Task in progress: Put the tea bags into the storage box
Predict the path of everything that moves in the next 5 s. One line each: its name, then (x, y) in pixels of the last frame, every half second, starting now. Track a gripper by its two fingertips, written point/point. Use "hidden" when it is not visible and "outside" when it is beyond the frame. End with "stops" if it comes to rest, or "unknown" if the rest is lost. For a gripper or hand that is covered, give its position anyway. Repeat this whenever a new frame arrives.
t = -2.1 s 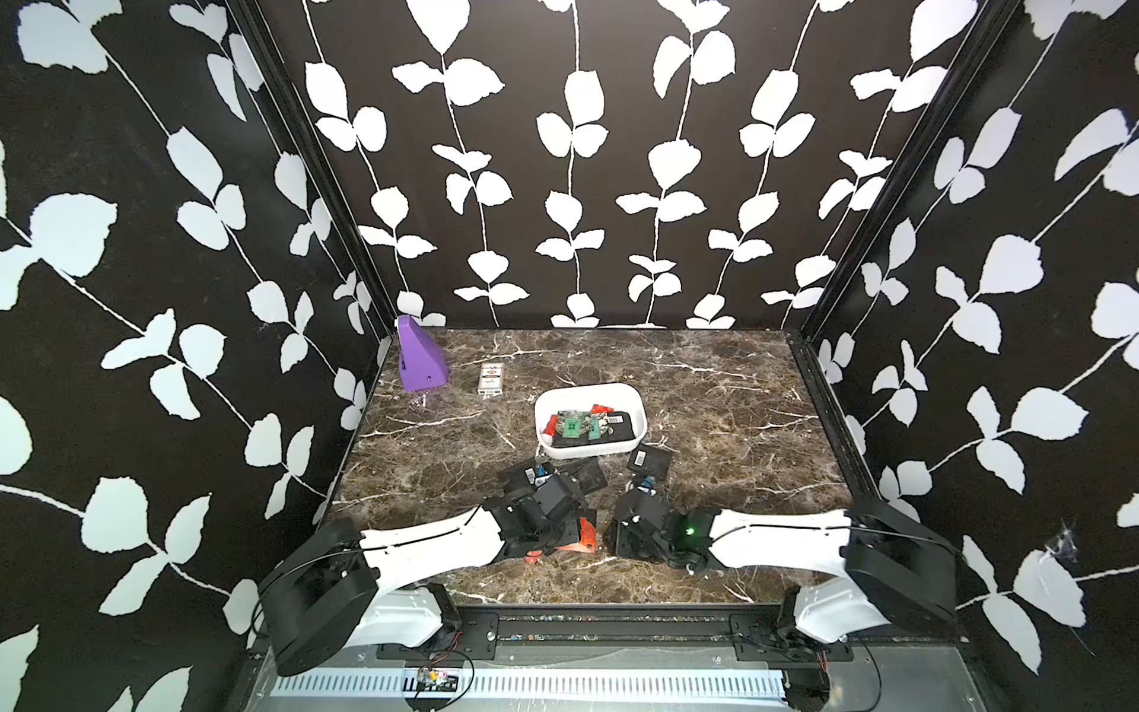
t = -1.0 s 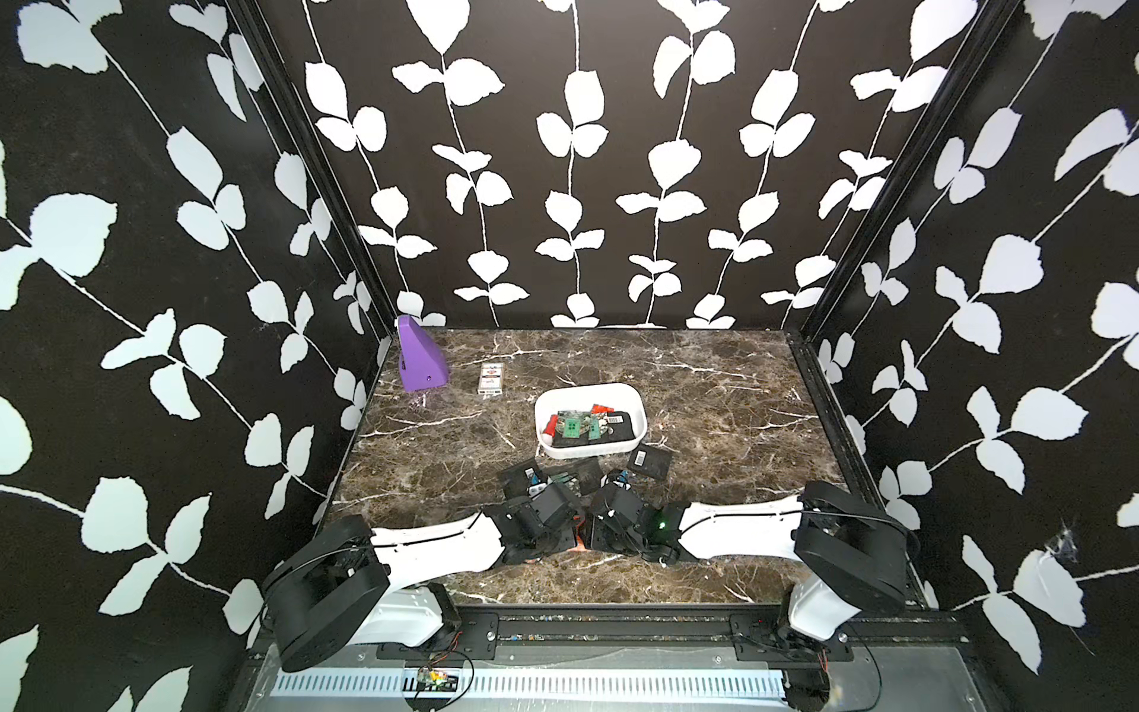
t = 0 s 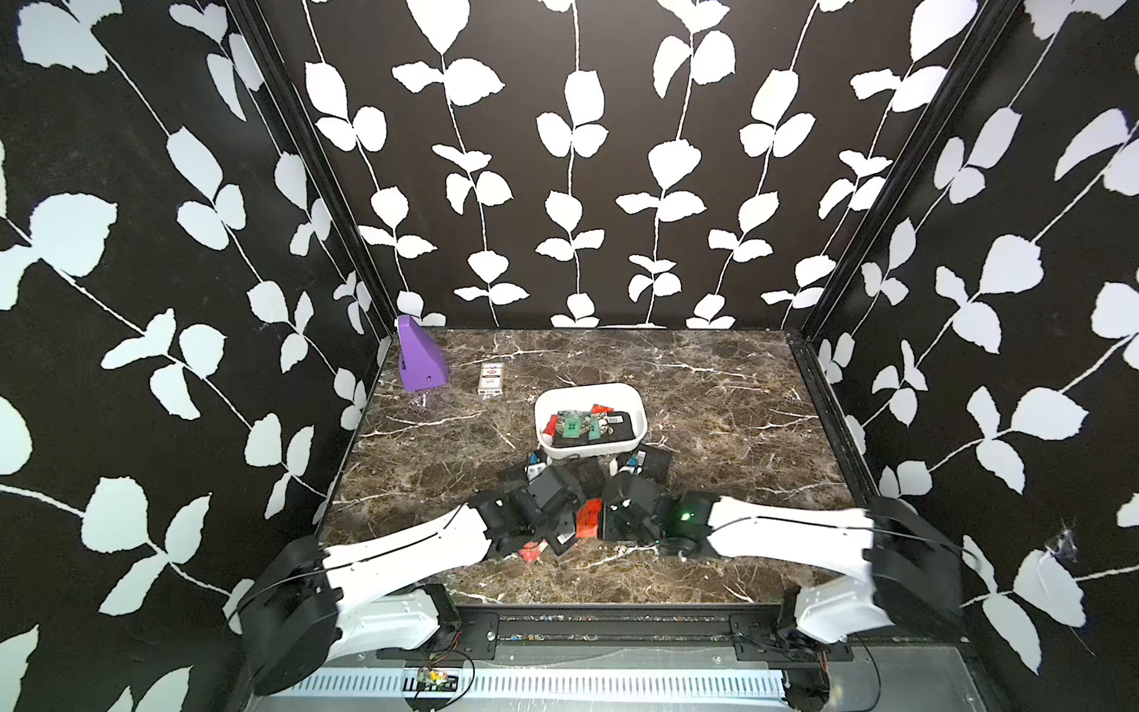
orange-red tea bag: (589, 518) (625, 434) (571, 425) (567, 429) stops
black tea bag: (562, 529) (562, 529) (562, 529) (562, 529) (562, 529) (562, 529) (562, 530) (563, 530) (578, 524) (612, 507) (614, 420)
robot's left gripper: (559, 512)/(566, 511) (541, 515)/(549, 514) (537, 524)/(545, 522) (540, 526)/(544, 525) (549, 520)/(549, 520) (551, 516)/(551, 516) (545, 528)/(545, 528) (547, 528)/(547, 528) (547, 528)/(547, 528) (543, 501)/(548, 500) (536, 506)/(542, 504)
robot's right gripper: (599, 517)/(599, 517) (633, 435)/(633, 435) (580, 420)/(580, 420) (578, 415)/(593, 416) (620, 447)/(638, 448) (595, 524)/(612, 524) (576, 533)/(593, 533) (568, 531)/(585, 532) (573, 533)/(577, 533) (606, 505)/(606, 505) (610, 424)/(610, 424)

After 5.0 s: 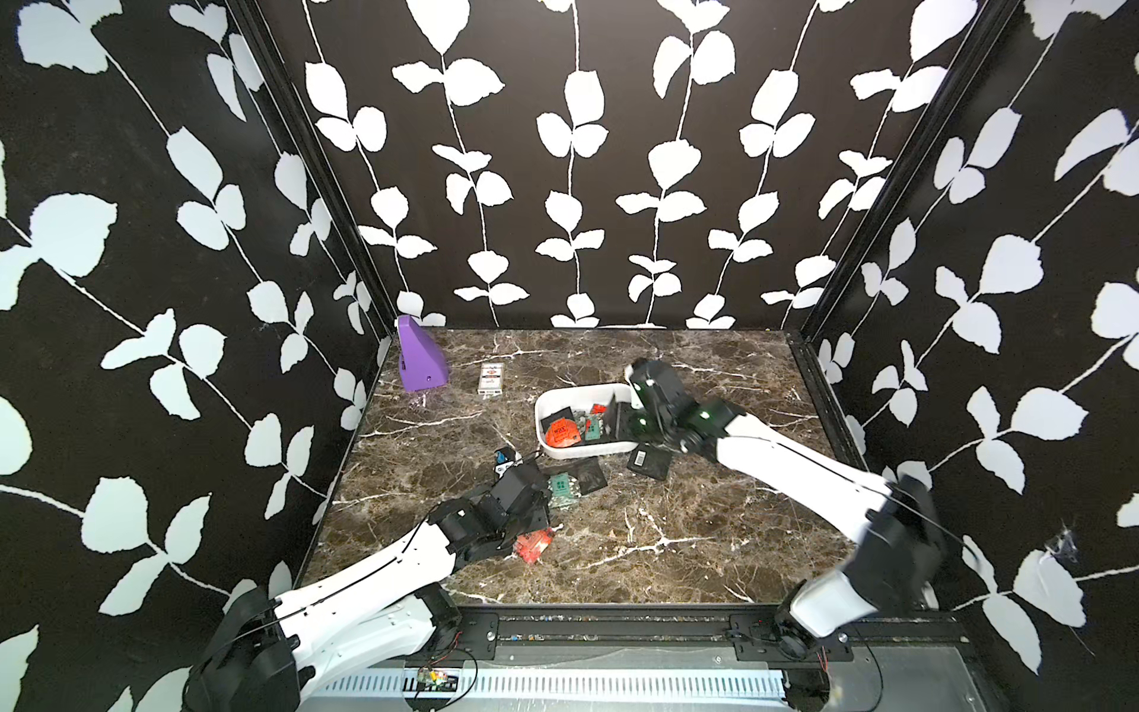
robot's left gripper: (536, 506)/(542, 504) (533, 513)/(540, 511) (515, 533)/(525, 530) (522, 541)/(531, 538) stops
robot's right gripper: (610, 424)/(610, 424) (591, 416)/(591, 416) (611, 411)/(629, 414) (618, 477)/(637, 477) (601, 505)/(620, 505) (570, 534)/(588, 532) (555, 540)/(572, 539) (546, 536)/(563, 536) (542, 528)/(555, 529) (544, 526)/(551, 527) (548, 523)/(548, 523)

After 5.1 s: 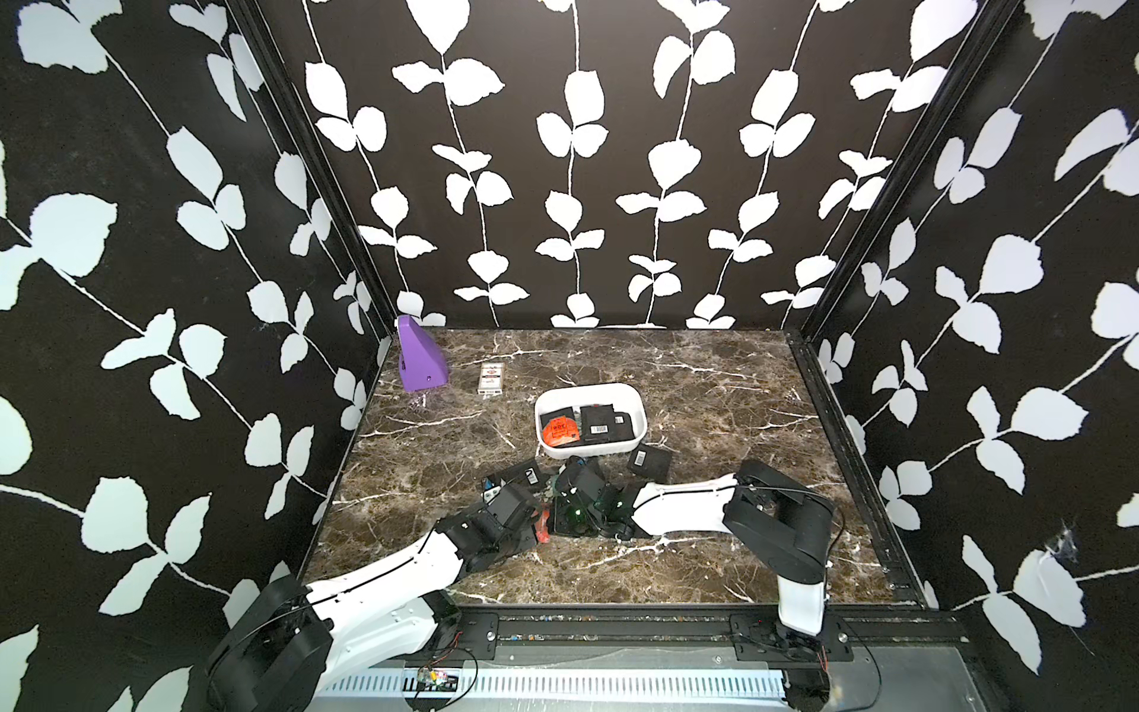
red tea bag: (541, 527) (546, 513) (546, 518) (546, 518) (547, 517) (548, 516) (548, 516) (550, 513) (554, 470) (587, 419) (600, 429)
robot's left gripper: (525, 534)/(525, 534) (528, 515)/(532, 513) (523, 513)/(525, 512) (524, 507)/(524, 507) (529, 511)/(529, 511) (530, 511)/(530, 511) (530, 511)/(530, 511) (531, 511)/(531, 511) (509, 498)/(520, 493) (519, 496)/(524, 494) (531, 497)/(531, 497)
robot's right gripper: (548, 523)/(548, 523) (554, 506)/(554, 506) (571, 481)/(571, 481) (560, 501)/(567, 501) (552, 504)/(564, 506) (553, 507)/(567, 510) (550, 507)/(559, 509) (552, 508)/(552, 508) (560, 478)/(560, 478) (593, 413)/(593, 413) (605, 417)/(606, 417)

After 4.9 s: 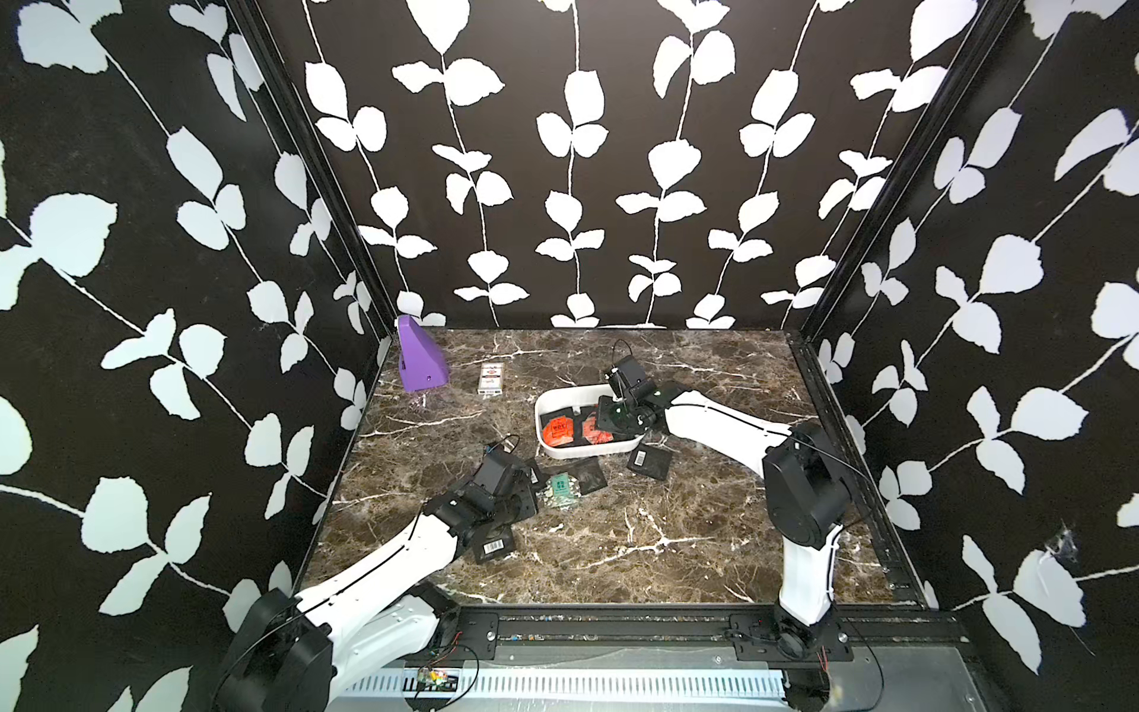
green tea bag: (562, 490) (562, 490) (562, 490) (562, 490) (562, 490) (565, 487) (578, 482) (596, 451) (598, 411) (587, 414) (586, 424)
robot's left gripper: (529, 497)/(530, 497) (539, 489)/(539, 488) (549, 484)/(549, 484) (552, 481)/(552, 481) (552, 482)/(552, 482) (552, 483)/(552, 483) (548, 484)/(548, 484) (542, 468)/(542, 468) (544, 481)/(544, 481) (548, 480)/(548, 480) (560, 471)/(560, 471)
robot's right gripper: (603, 420)/(603, 420) (605, 408)/(624, 413) (592, 466)/(607, 466) (577, 488)/(586, 489) (578, 488)/(587, 489) (570, 485)/(578, 487) (575, 487)/(575, 487) (603, 463)/(603, 463) (585, 408)/(585, 408) (591, 407)/(607, 411) (624, 445)/(636, 447)

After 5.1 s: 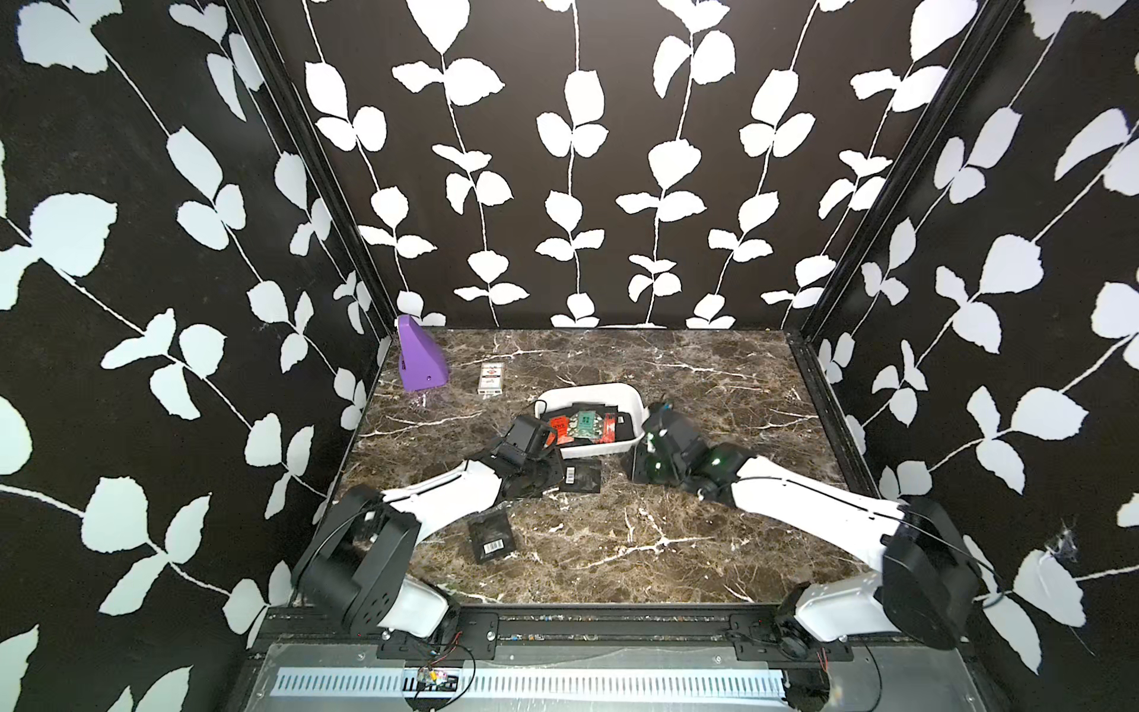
black tea bag: (580, 475) (580, 475) (580, 475) (580, 474) (580, 473) (581, 473) (590, 462) (601, 439) (580, 409) (580, 424) (580, 425)
robot's right gripper: (622, 461)/(634, 463) (600, 492)/(611, 494) (596, 485)/(608, 487) (593, 480)/(604, 483) (594, 479)/(598, 480) (597, 480)/(597, 480) (603, 471)/(603, 471) (602, 443)/(602, 443) (571, 401)/(571, 401) (620, 417)/(638, 421) (678, 451)/(696, 459)

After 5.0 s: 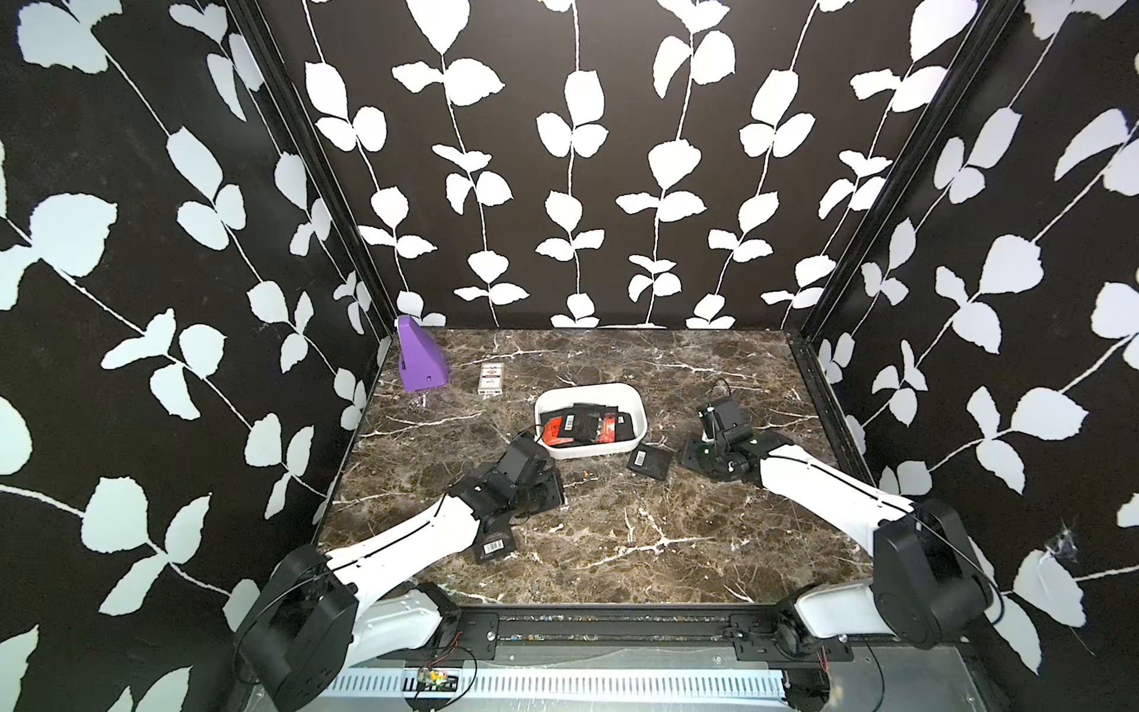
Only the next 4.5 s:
robot's left gripper: (562, 489)/(562, 489) (588, 488)/(588, 488) (594, 491)/(594, 491) (594, 491)/(594, 491) (594, 491)/(594, 491) (611, 485)/(611, 485) (623, 485)/(623, 485) (623, 485)/(623, 485) (632, 478)/(632, 478) (637, 475)/(637, 475)
robot's right gripper: (678, 453)/(696, 461) (667, 458)/(678, 463) (667, 455)/(674, 458) (667, 452)/(669, 453) (668, 454)/(668, 454) (672, 461)/(672, 461) (663, 453)/(663, 453) (655, 443)/(664, 447) stops

